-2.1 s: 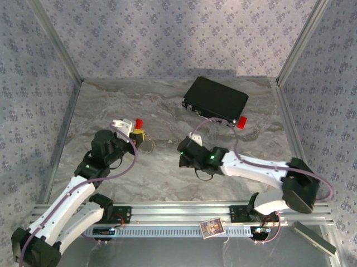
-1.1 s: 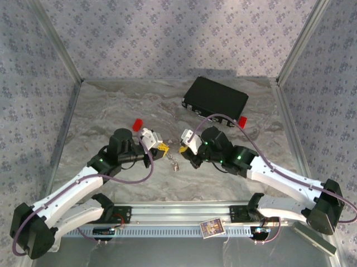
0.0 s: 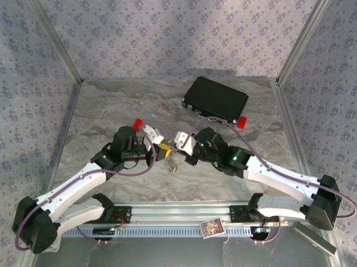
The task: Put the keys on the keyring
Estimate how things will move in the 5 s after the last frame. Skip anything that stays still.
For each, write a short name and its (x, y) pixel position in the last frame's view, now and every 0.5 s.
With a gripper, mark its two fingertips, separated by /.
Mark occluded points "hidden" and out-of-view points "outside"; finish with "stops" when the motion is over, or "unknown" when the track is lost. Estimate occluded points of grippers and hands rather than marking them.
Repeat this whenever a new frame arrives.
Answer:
large metal keyring with yellow grip: (171, 160) (173, 161) (173, 161) (173, 161) (173, 160) (172, 161) (172, 161) (173, 160) (175, 164) (176, 167) (176, 168)
red-headed key: (175, 150) (173, 150) (173, 151) (172, 151) (172, 151) (173, 152) (173, 153) (176, 153) (179, 155) (179, 159) (178, 162)
robot's left gripper: (170, 150)/(170, 150) (170, 150)/(170, 150) (170, 150)/(170, 151) (170, 151)/(170, 151) (170, 150)/(170, 151) (170, 150)/(170, 151) (170, 150)/(170, 150) (170, 150)/(170, 150) (173, 155)/(173, 155) (175, 157)/(175, 157) (175, 158)/(175, 158)
robot's right gripper: (177, 146)/(177, 146) (176, 147)/(176, 147) (175, 148)/(175, 148) (174, 149)/(174, 149) (176, 147)/(176, 147) (175, 149)/(175, 148) (174, 151)/(174, 151) (175, 155)/(177, 149) (181, 152)/(183, 148) (178, 157)/(179, 153) (177, 159)/(177, 156)

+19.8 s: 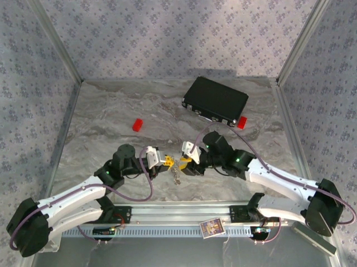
robot's right gripper: (179, 168)/(181, 160) (177, 169)/(179, 162) (179, 164)/(179, 164) (177, 167)/(178, 163) (177, 164)/(178, 159) stops

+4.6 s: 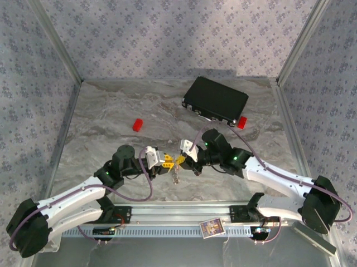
robot's right gripper: (177, 162)/(177, 162) (176, 163)/(176, 163) (176, 165)/(177, 160) (177, 166)/(178, 160) (179, 165)/(181, 158) (180, 171)/(182, 162) (177, 168)/(180, 160) (179, 167)/(182, 160) (180, 164)/(181, 162) (178, 165)/(178, 164) (179, 162)/(181, 157)

